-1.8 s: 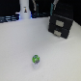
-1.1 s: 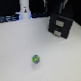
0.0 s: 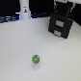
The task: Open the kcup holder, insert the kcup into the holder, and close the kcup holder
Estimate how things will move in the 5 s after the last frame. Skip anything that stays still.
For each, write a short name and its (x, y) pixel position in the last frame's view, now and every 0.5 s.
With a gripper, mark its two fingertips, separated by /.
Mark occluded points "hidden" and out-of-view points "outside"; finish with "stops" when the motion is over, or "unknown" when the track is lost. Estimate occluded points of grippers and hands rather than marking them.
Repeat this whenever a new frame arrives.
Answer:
black k-cup drawer with silver handle: (62, 18) (62, 18) (62, 18) (62, 18) (62, 18) (62, 19) (61, 20) (61, 23) (60, 26) (59, 30) (59, 31)
robot gripper: (56, 13)/(67, 16) (56, 18)/(67, 22) (56, 23)/(66, 26) (55, 24)/(65, 28) (55, 24)/(64, 27) (55, 26)/(63, 28) (54, 28)/(63, 31) (53, 31)/(62, 35) (52, 35)/(61, 39) (50, 40)/(60, 45) (47, 42)/(58, 50)

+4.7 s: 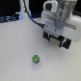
white k-cup with green lid: (36, 62) (36, 62) (36, 62) (36, 62) (36, 62) (36, 62) (36, 62) (36, 62) (36, 62) (41, 55) (49, 41)
robot gripper: (49, 41)/(60, 47) (45, 43)/(56, 52) (40, 44)/(51, 57) (36, 47)/(43, 64) (36, 51)/(39, 70) (35, 53)/(38, 71) (35, 55)/(36, 72) (35, 55)/(36, 72) (35, 59)/(36, 67) (39, 50)/(42, 60) (46, 35)/(53, 44)

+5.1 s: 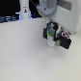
white k-cup with green lid: (51, 38) (58, 26) (61, 22) (64, 18) (65, 16) (64, 18) (62, 18) (61, 19) (61, 19) (60, 20) (60, 22)
robot gripper: (48, 32)/(55, 40) (54, 23)/(62, 26) (57, 19)/(66, 22) (61, 14)/(69, 17) (62, 13)/(70, 16) (61, 15)/(69, 17) (59, 15)/(67, 18) (58, 15)/(66, 18) (58, 16)/(66, 19) (57, 17)/(65, 19) (57, 19)/(65, 22)

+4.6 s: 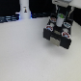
white k-cup with green lid: (60, 20) (60, 22) (59, 26) (59, 28) (59, 28) (59, 28) (59, 28) (59, 28) hidden hidden hidden
robot gripper: (57, 17)/(65, 19) (57, 20)/(65, 22) (56, 24)/(64, 26) (55, 25)/(65, 28) (55, 22)/(68, 26) (55, 22)/(70, 26) (53, 28)/(69, 33) (50, 36)/(67, 42) (49, 42)/(64, 47) (50, 43)/(64, 46) (52, 43)/(65, 45)

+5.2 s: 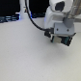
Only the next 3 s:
black k-cup drawer with silver handle: (59, 29) (60, 26) (61, 24) (61, 22) (61, 21) (62, 19) (62, 18)
robot gripper: (52, 42)/(66, 44) (57, 40)/(69, 39) (63, 35)/(74, 34) (66, 32)/(75, 30) (67, 29)/(76, 27) (69, 27)/(77, 24) (70, 26)/(77, 22)

